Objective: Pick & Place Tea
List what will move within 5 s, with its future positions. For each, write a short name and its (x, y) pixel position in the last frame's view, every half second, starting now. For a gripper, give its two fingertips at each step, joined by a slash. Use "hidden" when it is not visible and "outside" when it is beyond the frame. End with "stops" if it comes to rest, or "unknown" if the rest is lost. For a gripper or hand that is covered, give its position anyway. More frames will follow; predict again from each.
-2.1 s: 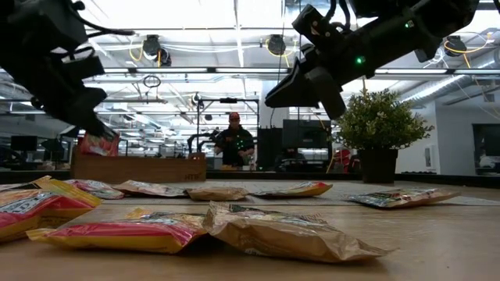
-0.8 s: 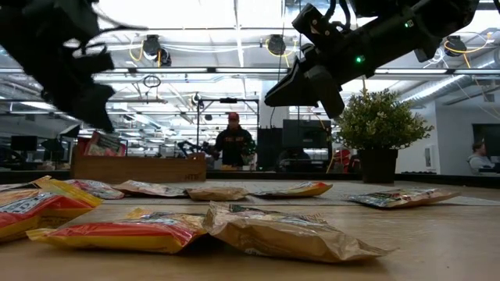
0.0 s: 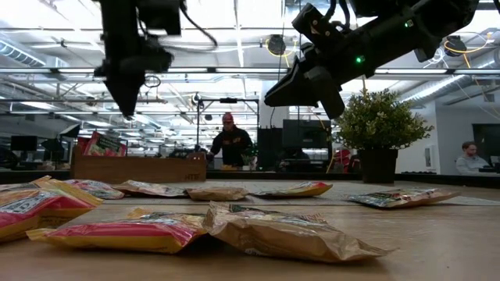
robot's left gripper: (125, 119)/(126, 119) (119, 139)/(119, 139) (106, 160)/(106, 160) (103, 160)/(103, 160) (93, 171)/(93, 171) (89, 164)/(89, 164) (89, 147)/(89, 147) (143, 89)/(143, 89) (136, 83)/(137, 79) (69, 179)/(83, 174) (50, 190)/(62, 186)
robot's right gripper: (263, 102)/(264, 99) (264, 102)/(264, 99) (264, 104)/(265, 101) (264, 104)/(265, 101) (264, 104)/(265, 101) (264, 104)/(265, 101) (264, 104)/(265, 101) (265, 106)/(266, 103) (255, 87)/(253, 87) (252, 78)/(250, 79) (253, 81)/(251, 82)

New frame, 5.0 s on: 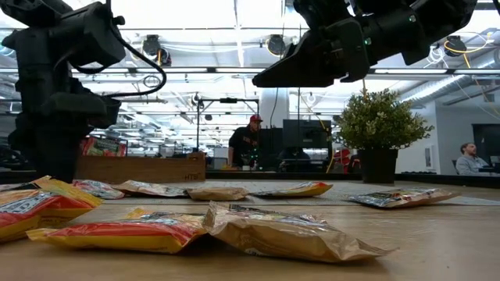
red tea packet: (92, 189) (94, 189) (95, 190) (96, 190) (96, 190) (97, 190) (94, 190) (89, 177) (125, 139) (173, 96) (212, 62)
robot's left gripper: (50, 190)/(62, 186) (47, 189)/(56, 184) (64, 186)/(73, 180) (72, 183)/(73, 183) (108, 143)/(107, 143) (109, 154)/(99, 149) (92, 197)/(76, 198) (80, 189)/(75, 189) (177, 84)/(177, 84) (200, 66)/(200, 66) (213, 62)/(213, 62)
robot's right gripper: (253, 81)/(251, 82) (253, 82)/(251, 82) (253, 82)/(251, 82) (253, 81)/(251, 82) (253, 82)/(251, 82) (252, 84)/(250, 84) (252, 84)/(250, 84) (252, 84)/(250, 84) (244, 73)/(244, 75) (229, 59)/(232, 64) (222, 51)/(225, 57)

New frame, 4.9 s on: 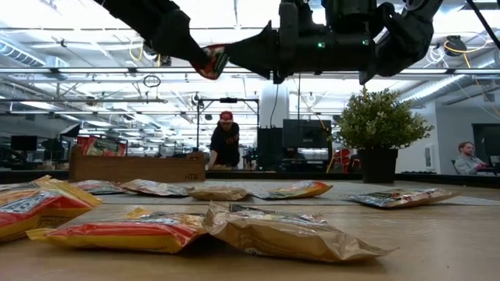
red tea packet: (211, 62) (220, 61) (255, 88) (272, 90) (264, 80) (255, 81) (245, 82) (230, 45) (202, 30) (187, 26) (192, 32)
robot's left gripper: (210, 61)/(210, 61) (221, 56)/(221, 56) (215, 58)/(217, 59) (243, 50)/(242, 36) (259, 67)/(251, 33) (264, 72)/(257, 39) (262, 61)/(261, 59) (233, 31)/(233, 31) (204, 11)/(204, 11) (179, 8)/(179, 8) (180, 9)/(180, 9)
robot's right gripper: (223, 51)/(225, 57) (224, 59)/(225, 61) (251, 101)/(251, 101) (287, 76)/(287, 76) (264, 87)/(264, 87) (252, 74)/(252, 74) (256, 77)/(256, 77) (281, 112)/(278, 114) (237, 99)/(237, 99) (227, 15)/(227, 20) (202, 7)/(203, 16)

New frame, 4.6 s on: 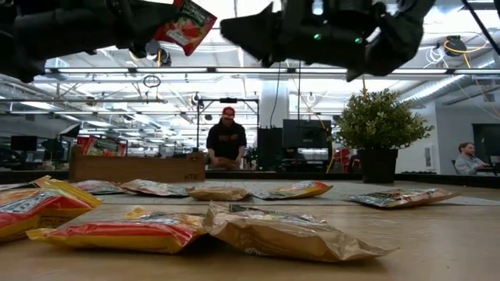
red tea packet: (185, 26) (193, 34) (201, 42) (209, 51) (222, 79) (228, 93) (227, 91) (209, 89) (164, 84) (140, 102) (123, 127)
robot's left gripper: (180, 7)/(180, 7) (180, 9)/(180, 9) (181, 11)/(181, 11) (183, 17)/(182, 14) (213, 55)/(214, 51) (215, 48)/(217, 36) (225, 76)/(227, 66) (227, 80)/(228, 79) (174, 69)/(174, 69) (119, 112)/(119, 112) (107, 141)/(107, 141)
robot's right gripper: (217, 22)/(218, 29) (201, 8)/(201, 15) (201, 30)/(201, 30) (229, 54)/(229, 54) (237, 73)/(237, 73) (246, 89)/(246, 89) (244, 85)/(244, 85) (244, 85)/(244, 85) (250, 96)/(250, 96) (248, 93)/(248, 93) (245, 87)/(245, 87)

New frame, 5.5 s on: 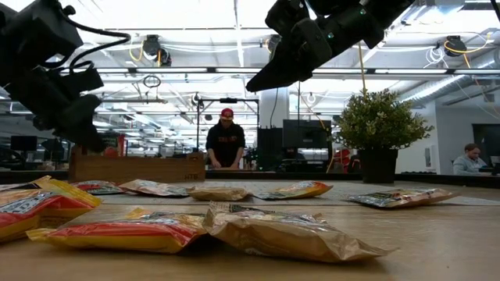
red tea packet: (97, 187) (97, 187) (97, 187) (97, 187) (97, 187) (97, 187) (97, 187) (97, 187) (93, 187) (106, 186) (131, 186)
white and brown packet: (155, 188) (155, 188) (155, 188) (155, 188) (155, 188) (155, 188) (155, 188) (155, 188) (157, 188) (170, 188) (187, 188)
brown packet: (218, 194) (218, 194) (218, 194) (218, 194) (218, 194) (218, 194) (218, 194) (218, 194) (219, 193) (230, 192) (245, 190)
yellow and red packet: (295, 190) (295, 190) (295, 190) (295, 190) (295, 190) (295, 190) (295, 190) (295, 190) (295, 190) (300, 190) (307, 188)
robot's left gripper: (106, 148)/(108, 148) (106, 131)/(111, 131) (95, 134)/(101, 134) (94, 132)/(100, 131) (123, 89)/(127, 86) (135, 39)/(133, 29) (136, 27)/(132, 18) (140, 22)/(140, 15) (140, 21)/(140, 15) (138, 27)/(138, 20) (129, 31)/(126, 22)
robot's right gripper: (245, 87)/(245, 87) (246, 89)/(246, 89) (247, 91)/(247, 91) (247, 91)/(247, 91) (250, 87)/(250, 87) (282, 96)/(282, 96) (235, 72)/(226, 78) (132, 151)/(129, 145) (108, 174)/(107, 173) (143, 201)/(144, 194) (158, 142)/(159, 142)

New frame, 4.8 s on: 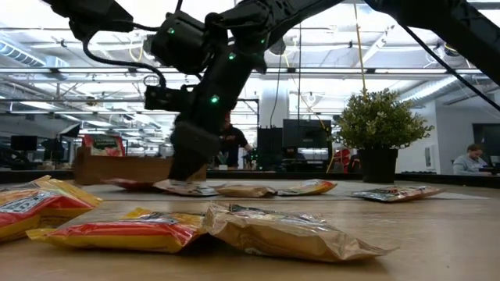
red tea packet: (133, 185) (129, 187) (129, 187) (129, 186) (130, 186) (139, 177) (169, 131) (199, 84) (224, 48) (225, 49) (223, 52)
robot's left gripper: (136, 29)/(136, 22) (135, 74)/(130, 69) (129, 157)/(125, 157) (127, 176)/(131, 172) (124, 199)/(129, 196) (125, 199)/(125, 199) (181, 103)/(181, 103) (218, 41)/(218, 41) (220, 46)/(220, 46) (218, 47)/(218, 47) (215, 52)/(216, 52)
robot's right gripper: (172, 186)/(175, 180) (198, 53)/(193, 64) (287, 11)/(278, 25) (313, 33)/(303, 44) (316, 33)/(305, 44) (316, 34)/(305, 45) (311, 38)/(302, 48) (258, 55)/(259, 62) (233, 36)/(234, 45) (223, 49)/(225, 57) (230, 67)/(230, 67)

